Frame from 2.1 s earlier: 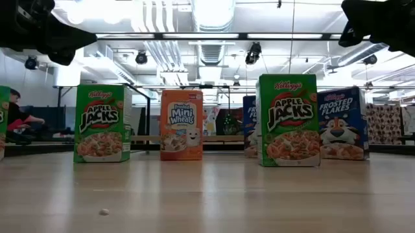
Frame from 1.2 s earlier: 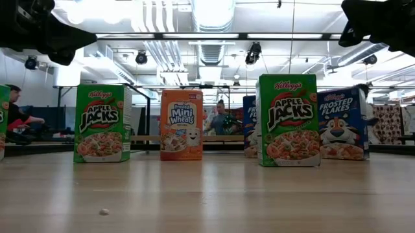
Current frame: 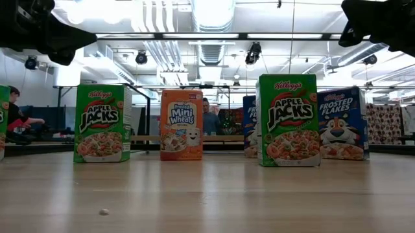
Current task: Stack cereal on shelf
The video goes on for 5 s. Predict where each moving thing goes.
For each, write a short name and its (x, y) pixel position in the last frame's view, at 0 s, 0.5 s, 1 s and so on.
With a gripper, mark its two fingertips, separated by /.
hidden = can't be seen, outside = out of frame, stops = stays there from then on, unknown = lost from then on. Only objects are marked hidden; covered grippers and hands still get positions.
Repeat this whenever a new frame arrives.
robot's left gripper: (95, 39)/(95, 39) (95, 39)/(95, 39) (95, 39)/(95, 39) (95, 39)/(95, 39) (95, 39)/(95, 39) (95, 39)/(95, 39) (93, 4)/(93, 4) outside outside outside (116, 3)/(116, 3)
robot's right gripper: (333, 20)/(333, 20) (333, 20)/(333, 20) (333, 20)/(333, 20) (333, 22)/(333, 22) (333, 22)/(333, 22) (315, 39)/(315, 39) (287, 33)/(287, 33) (256, 42)/(256, 42) (232, 46)/(232, 46) (214, 55)/(214, 55) (207, 70)/(207, 70)

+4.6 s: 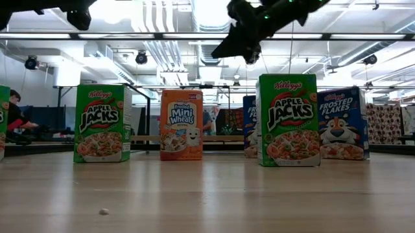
orange Mini Wheats cereal box: (182, 125) (182, 125) (182, 125) (182, 125) (182, 125) (182, 125) (182, 125) (182, 125) (181, 125) (179, 114) (181, 94)
robot's left gripper: outside (116, 3)/(116, 3) (116, 2)/(116, 2) (116, 1)/(116, 1) outside outside stops
robot's right gripper: (210, 57)/(210, 57) (207, 72)/(207, 72) (201, 63)/(200, 64) (182, 60)/(181, 61) (182, 65)/(182, 65) (184, 53)/(183, 59) (183, 66)/(184, 75) (180, 87)/(180, 94) (180, 97)/(180, 101) (179, 92)/(178, 96) (179, 70)/(181, 73)

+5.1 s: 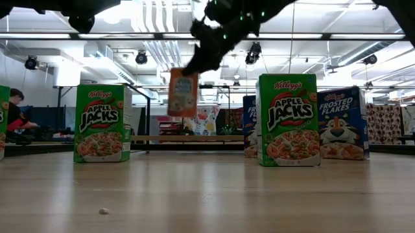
orange Mini Wheats cereal box: (183, 93) (194, 114) (194, 114) (194, 114) (194, 114) (193, 114) (190, 114) (184, 115) (184, 115) (182, 115) (173, 115)
robot's right gripper: (183, 76)/(185, 78) (192, 100)/(194, 102) (191, 101)/(195, 104) (191, 92)/(195, 96) (192, 66)/(196, 72) (211, 91)/(212, 92) (202, 101)/(202, 101) (195, 94)/(195, 94) (197, 86)/(197, 86) (194, 106)/(194, 106) (188, 103)/(188, 103)

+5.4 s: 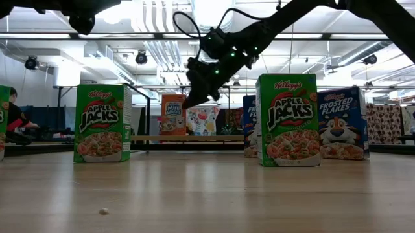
robot's right gripper: (182, 109)/(182, 109) (168, 114)/(168, 114) (167, 112)/(167, 112) (170, 110)/(170, 110) (189, 109)/(189, 109) (188, 111)/(188, 111) (181, 103)/(181, 103) (193, 85)/(193, 85) (205, 56)/(205, 56) (191, 73)/(191, 73) (175, 102)/(175, 102)

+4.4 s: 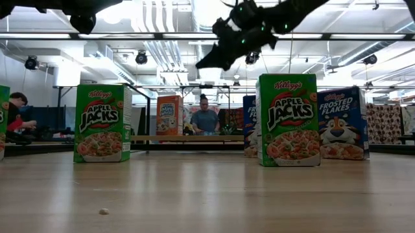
robot's right gripper: (194, 67)/(194, 67) (178, 99)/(178, 99) (171, 106)/(171, 106) (169, 110)/(169, 110) (175, 111)/(175, 111) (192, 110)/(192, 110) (184, 109)/(184, 109) (175, 107)/(175, 107) (177, 112)/(177, 112) (168, 109)/(168, 109) (170, 108)/(170, 108)

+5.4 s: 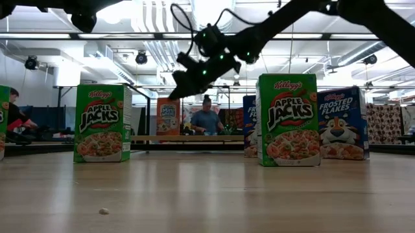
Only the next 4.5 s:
robot's left gripper: outside outside outside (172, 57)/(172, 57) (170, 89)/(170, 89) (165, 107)/(165, 107) (167, 114)/(167, 114) stops
robot's right gripper: (168, 99)/(168, 99) (171, 74)/(171, 74) (198, 67)/(198, 67) (227, 40)/(227, 40) (246, 34)/(246, 34) stops

